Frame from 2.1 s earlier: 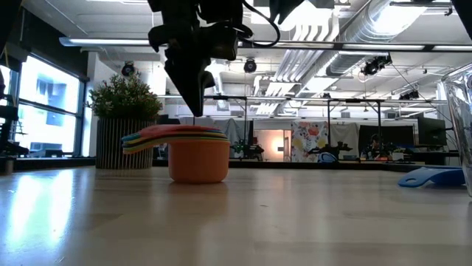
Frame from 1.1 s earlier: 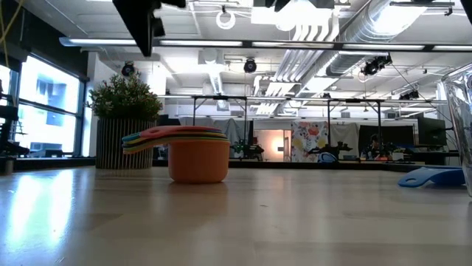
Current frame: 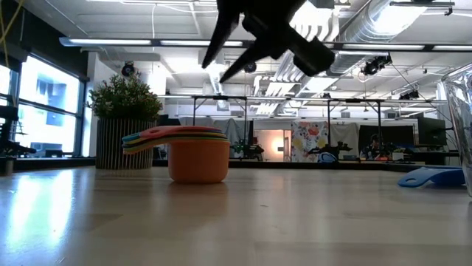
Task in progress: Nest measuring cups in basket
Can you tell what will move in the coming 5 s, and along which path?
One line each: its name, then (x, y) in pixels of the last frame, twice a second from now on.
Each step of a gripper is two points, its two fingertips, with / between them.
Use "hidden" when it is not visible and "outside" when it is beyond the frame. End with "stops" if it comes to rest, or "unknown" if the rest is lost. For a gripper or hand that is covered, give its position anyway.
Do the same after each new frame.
robot's right gripper: (205, 69)/(218, 80) (185, 111)/(199, 123) (186, 137)/(200, 148) (176, 132)/(189, 143) (174, 132)/(188, 143) (211, 88)/(226, 96) (270, 54)/(277, 57) (278, 59)/(278, 62) (286, 55)/(284, 58) (363, 83)/(358, 86) (423, 116)/(419, 118)

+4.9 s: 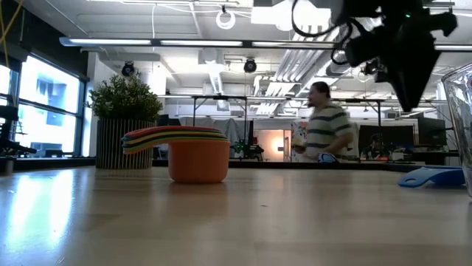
blue measuring cup: (438, 177) (438, 177) (438, 177) (438, 177) (431, 176) (392, 150) (292, 69) (243, 15) (221, 28) (201, 41) (188, 58)
robot's right gripper: (409, 108)/(405, 111) (443, 143)/(439, 143) (429, 153)/(427, 152) (436, 171)/(432, 170) (438, 178)/(437, 178) (406, 153)/(406, 153) (305, 82)/(305, 82) (249, 28)/(249, 28) (220, 26)/(220, 26) (205, 53)/(205, 53) (198, 71)/(198, 71)

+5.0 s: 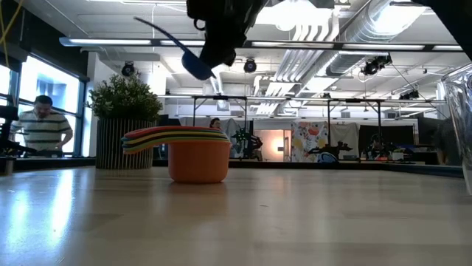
blue measuring cup: (188, 58) (190, 102) (191, 108) (186, 122) (183, 131) stops
robot's left gripper: outside outside outside outside outside outside outside outside (109, 10)/outside (146, 57)/(152, 55) (160, 106)/(168, 109)
robot's right gripper: (198, 71)/(198, 71) (201, 111)/(201, 112) (201, 117)/(201, 117) (201, 121)/(201, 121) (201, 120)/(200, 122) (222, 87)/(222, 91) (235, 34)/(240, 39) outside outside outside outside

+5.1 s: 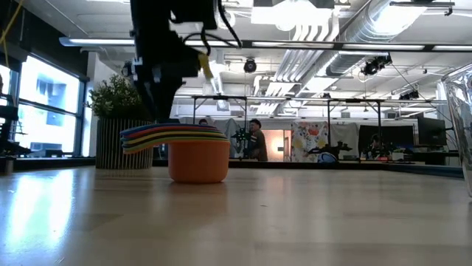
blue measuring cup: (183, 131) (183, 131) (203, 129) (226, 127) (237, 126) (243, 125) (250, 125) (257, 125) stops
red measuring cup: (182, 135) (182, 135) (203, 134) (227, 133) (239, 132) (244, 132) (251, 132) (258, 132) stops
nested measuring cups with orange outer cup: (190, 154) (190, 154) (212, 154) (236, 155) (246, 155) (249, 155) (253, 156) (257, 156) stops
robot's left gripper: (158, 116)/(166, 120) (152, 151)/(159, 157) (170, 158)/(179, 160) (197, 156)/(208, 152) (191, 156)/(200, 151) (216, 145)/(224, 136) (222, 131)/(226, 120) (221, 70)/(220, 55) outside outside outside

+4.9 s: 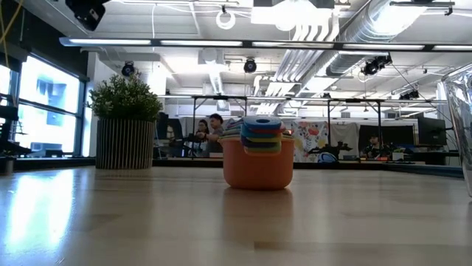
robot's left gripper: outside (101, 8)/outside (107, 44)/(93, 27) (109, 69)/(95, 55) (115, 65)/(102, 56) (115, 71)/(102, 62) stops
robot's right gripper: outside outside outside outside outside outside outside outside outside (233, 33)/(250, 39) (229, 75)/(268, 82)

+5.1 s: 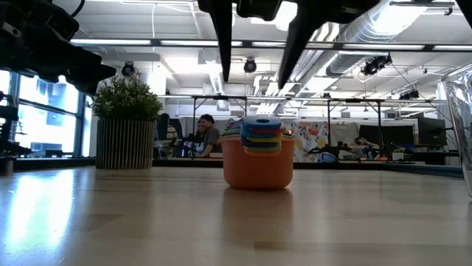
blue measuring cup: (260, 125) (260, 125) (260, 125) (257, 125) (254, 126) (260, 126) (261, 126) (257, 125) (251, 119) (252, 114) (260, 113)
red measuring cup: (261, 132) (261, 132) (261, 132) (258, 133) (255, 133) (260, 134) (260, 134) (257, 132) (250, 125) (251, 120) (259, 119)
nested measuring cups with orange outer cup: (258, 157) (258, 157) (258, 157) (256, 157) (254, 157) (253, 157) (254, 157) (248, 156) (243, 152) (246, 149) (253, 149)
robot's right gripper: (230, 81)/(276, 88) (221, 122)/(287, 131) (227, 144)/(290, 148) (233, 147)/(285, 149) (234, 159)/(281, 160) (248, 161)/(276, 161) (251, 161)/(279, 161) (249, 161)/(276, 161) (241, 148)/(269, 149) (236, 146)/(265, 148) (246, 144)/(276, 147)

